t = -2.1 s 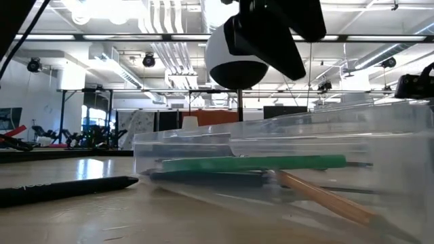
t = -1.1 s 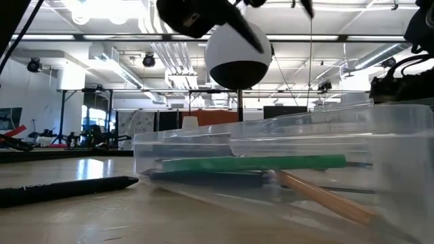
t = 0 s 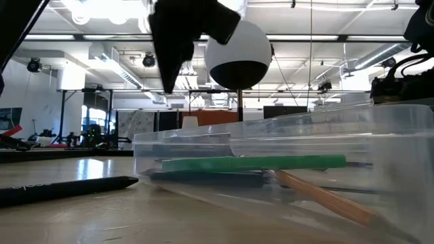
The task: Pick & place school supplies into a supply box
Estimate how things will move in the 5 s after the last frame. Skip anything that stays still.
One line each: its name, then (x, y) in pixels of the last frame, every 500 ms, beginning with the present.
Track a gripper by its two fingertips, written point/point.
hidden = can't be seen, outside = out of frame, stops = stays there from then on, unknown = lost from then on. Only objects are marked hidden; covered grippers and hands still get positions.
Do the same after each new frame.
black pen with white lettering: (54, 192) (54, 192) (54, 192) (54, 192) (54, 192) (53, 191) (42, 176) (54, 102) (216, 30) (285, 73) (286, 128)
robot's left gripper: (167, 95)/(166, 90) (147, 112)/(142, 108) (177, 111)/(175, 110) (134, 98)/(141, 82) (48, 149)/(57, 152) (16, 209)/(30, 217) outside (53, 112)/(54, 112) (233, 35)/(234, 34) (274, 82)/(274, 82) (273, 126)/(270, 125)

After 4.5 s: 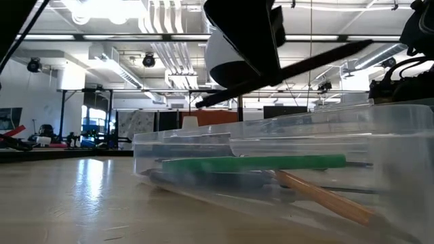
black pen with white lettering: (285, 73) (286, 128) (298, 164) (304, 165) stops
black click pen: hidden hidden hidden hidden hidden hidden hidden (324, 67) (326, 19) (316, 57) (303, 116)
robot's left gripper: (274, 82)/(274, 82) (273, 126)/(270, 125) (286, 106)/(287, 95) (290, 54)/(301, 24) (292, 13)/outside (292, 13)/outside (289, 16)/outside (247, 10)/outside outside (125, 65)/outside (78, 104)/(94, 51)
robot's right gripper: (391, 167)/(391, 167) (393, 168)/(393, 168) (377, 144)/(377, 144) (353, 155)/(354, 154) (337, 175)/(337, 172) (334, 168)/(334, 167) (331, 131)/(331, 131) (327, 70)/(327, 71) (344, 6)/(344, 7) (293, 32)/(293, 34) (297, 88)/(299, 93)

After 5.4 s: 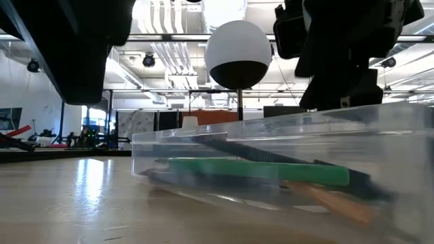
black click pen: (293, 164) (300, 167) (307, 171) (312, 170) (315, 163) (317, 164) (313, 165) (312, 164) (311, 171) stops
clear plastic supply box: (296, 166) (296, 166) (296, 166) (295, 160) (295, 146) (294, 144) (294, 149) (294, 149) (295, 163) stops
robot's left gripper: (79, 102)/(96, 47) (83, 99)/(101, 44) (101, 101)/(130, 52) (100, 100)/(135, 52) (106, 100)/(145, 53) (108, 99)/(147, 50) (109, 96)/(148, 46) (110, 95)/(149, 45) (116, 96)/(155, 48) (123, 94)/(164, 47) (128, 91)/(171, 39)
robot's right gripper: (300, 73)/(305, 96) (297, 66)/(303, 81) (291, 125)/(300, 130) (292, 152)/(299, 155) (273, 154)/(281, 156) (278, 163)/(286, 163) (290, 163)/(295, 162) (300, 163)/(301, 162) (297, 136)/(297, 136) (286, 85)/(286, 85) (277, 52)/(277, 53)

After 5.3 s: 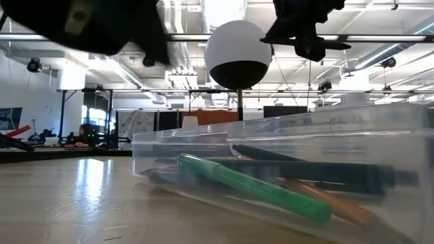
thick black pen: (305, 43) (296, 31) (296, 30) (290, 22) (291, 25) (292, 30) (293, 29) (294, 24) (293, 23) (292, 24) (280, 22)
robot's left gripper: (167, 61)/outside outside outside outside (302, 14)/outside (302, 6)/outside (286, 33)/(301, 14) (290, 22)/(304, 3) (291, 30)/(305, 13) (296, 27)/(299, 23) (289, 32)/(291, 30)
robot's right gripper: (270, 39)/(270, 40) (263, 27)/(263, 28) (263, 27)/(263, 27) (258, 18)/(258, 18) (258, 17)/(258, 17) (262, 25)/(262, 25) (262, 21)/(262, 21) (261, 17)/(261, 18) (261, 17)/(261, 17) (261, 17)/(261, 17) (265, 17)/(265, 20)

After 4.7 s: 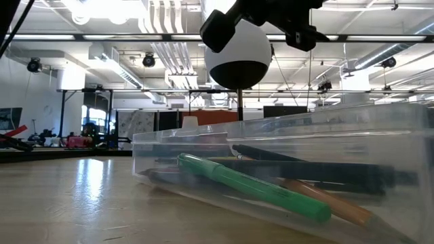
thick black pen: (290, 23) (273, 22) (279, 5) (284, 23) (265, 30) (262, 80) (270, 106) (264, 143) (261, 158) stops
robot's left gripper: (293, 28)/(295, 26) (288, 32)/(290, 30) (303, 19)/(306, 15) (306, 11)/(309, 8) (269, 60)/(275, 56) (258, 97)/(264, 94) (269, 113)/(282, 103) (266, 78)/(303, 51) (221, 69)/(236, 65) (198, 131)/(195, 134) (189, 150)/(183, 151)
robot's right gripper: (261, 16)/(261, 16) (275, 25)/(277, 32) (318, 40)/(320, 53) (322, 37)/(327, 48) (331, 58)/(337, 68) (332, 62)/(338, 72) (332, 63)/(338, 73) (331, 63)/(336, 73) (343, 67)/(343, 75) (333, 72)/(334, 78) (319, 88)/(323, 91)

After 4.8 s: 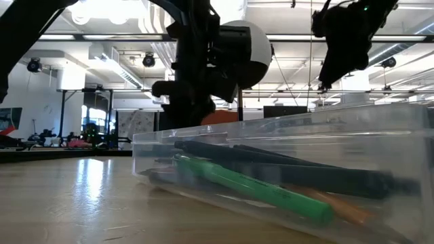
slim dark pen: (198, 161) (198, 161) (198, 161) (198, 161) (197, 161) (195, 161) (193, 161) (190, 161) (190, 161) (195, 153) (225, 103)
robot's left gripper: (189, 147)/(184, 148) (197, 149)/(191, 151) (184, 159)/(180, 161) (195, 153)/(192, 155) (192, 158)/(188, 159) (185, 165)/(181, 167) (186, 166)/(184, 167) (187, 167)/(186, 167) (187, 167)/(185, 168) (198, 156)/(198, 156) (221, 111)/(221, 111)
robot's right gripper: (322, 80)/(325, 85) (318, 90)/(322, 93) (317, 89)/(321, 93) (316, 90)/(319, 93) (316, 90)/(319, 93) (316, 91)/(319, 93) (316, 91)/(319, 93) (317, 91)/(320, 94) (317, 91)/(319, 93) (323, 92)/(325, 94) (331, 76)/(333, 78)

